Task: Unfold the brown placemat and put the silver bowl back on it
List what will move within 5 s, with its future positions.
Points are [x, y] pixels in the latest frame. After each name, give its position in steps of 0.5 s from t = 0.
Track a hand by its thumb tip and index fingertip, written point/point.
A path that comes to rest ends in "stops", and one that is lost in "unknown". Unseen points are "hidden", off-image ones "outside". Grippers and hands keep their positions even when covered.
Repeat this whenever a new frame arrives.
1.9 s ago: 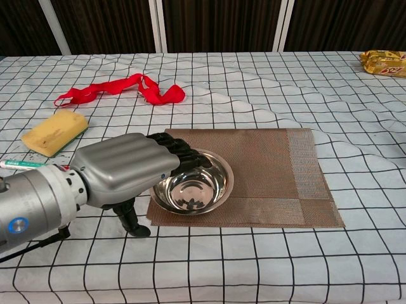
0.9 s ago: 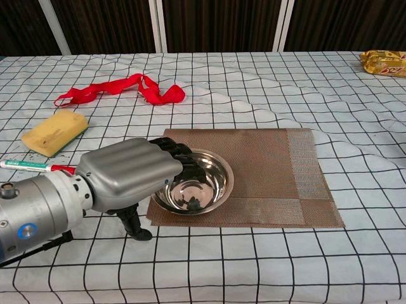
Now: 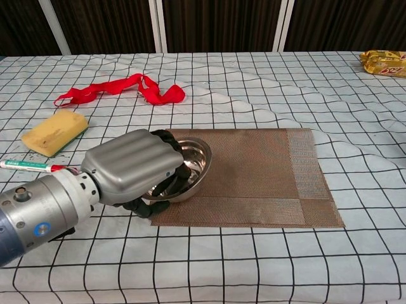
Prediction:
silver bowl: [173, 170] [123, 123] [20, 143] [9, 151] [3, 169] [2, 182] stops
left robot hand: [167, 204]/[169, 193] [121, 156]/[122, 146] [6, 175]/[5, 163] outside outside [0, 177]/[35, 136] [54, 205]/[88, 176] [122, 221]/[138, 206] [136, 216]/[147, 205] [142, 218]/[151, 209] [147, 218]/[154, 212]

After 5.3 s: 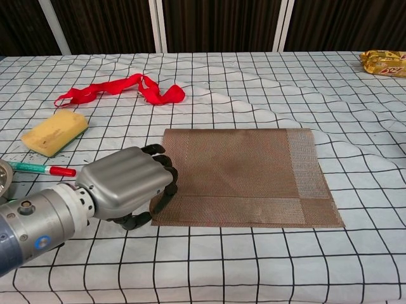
brown placemat: [242, 178] [241, 178] [229, 184] [205, 195] [197, 199] [200, 182] [202, 161] [199, 171] stops
left robot hand: [150, 216]/[155, 212] [151, 213]/[154, 211] [131, 210]/[134, 208] [94, 213]/[98, 212] [96, 182]/[100, 179] [125, 116]/[128, 110] [140, 65]/[142, 59] [134, 76]/[130, 40] [111, 75]/[107, 22] outside outside

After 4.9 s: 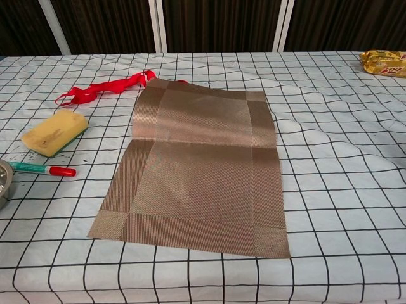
brown placemat: [199, 173] [199, 173] [199, 173] [199, 173] [199, 173] [199, 173] [198, 172] [198, 171] [199, 171] [202, 172] [234, 174]
right robot hand: outside outside [352, 241]/[309, 151] [309, 267]/[273, 184] [293, 264]/[261, 186] [284, 264]/[255, 189] [280, 255]/[255, 192] [278, 237]/[263, 206] [280, 231]/[281, 225] [290, 226]/[291, 219] [346, 186]/[349, 180]

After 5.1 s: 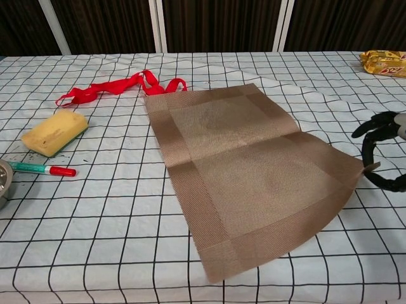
brown placemat: [246, 175] [270, 165] [283, 152] [270, 143] stops
left robot hand: outside outside outside outside outside outside [43, 120]/[89, 51] [75, 122]/[117, 64] [109, 122]/[145, 76] [127, 123]/[159, 84] [137, 132]/[168, 97]
right robot hand: [366, 172]/[369, 167] [376, 136]/[377, 130] [381, 115]/[383, 109] [358, 103]/[357, 94] [391, 117]/[370, 51] outside outside outside outside outside outside

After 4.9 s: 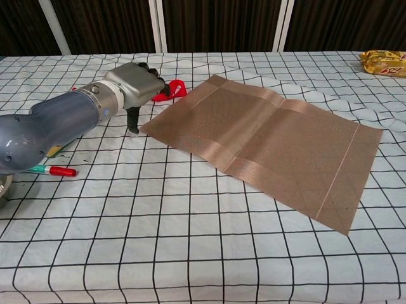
brown placemat: [269, 146] [269, 146] [271, 146] [274, 147] [274, 147] [251, 151] [226, 161] [221, 177] [224, 183] stops
red lanyard: [124, 88] [124, 88] [124, 88] [124, 88] [124, 88] [118, 88] [112, 90] [109, 93] stops
left robot hand: [136, 132]/[168, 95] [141, 134]/[169, 106] [152, 127]/[165, 117] [155, 125]/[164, 117] [152, 123]/[159, 116] [128, 122]/[135, 115] [97, 147]/[107, 140] [91, 200]/[103, 191] [85, 222]/[134, 181] [44, 218]/[93, 171] [0, 209]/[29, 171]

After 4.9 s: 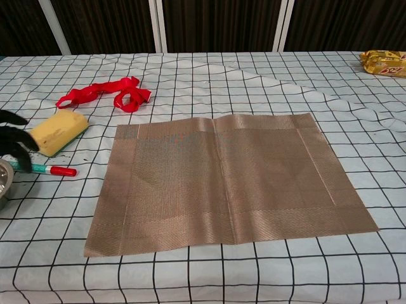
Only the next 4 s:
silver bowl: [3, 184] [3, 184] [3, 184] [3, 184] [19, 177] [81, 151] [180, 136] [226, 155] [204, 165]
left robot hand: [0, 209]/[29, 171] outside outside outside [0, 194]/[2, 185] [56, 140]/[65, 136] [157, 116]/[167, 117] [206, 144]/[216, 136] [116, 156]/[155, 89]

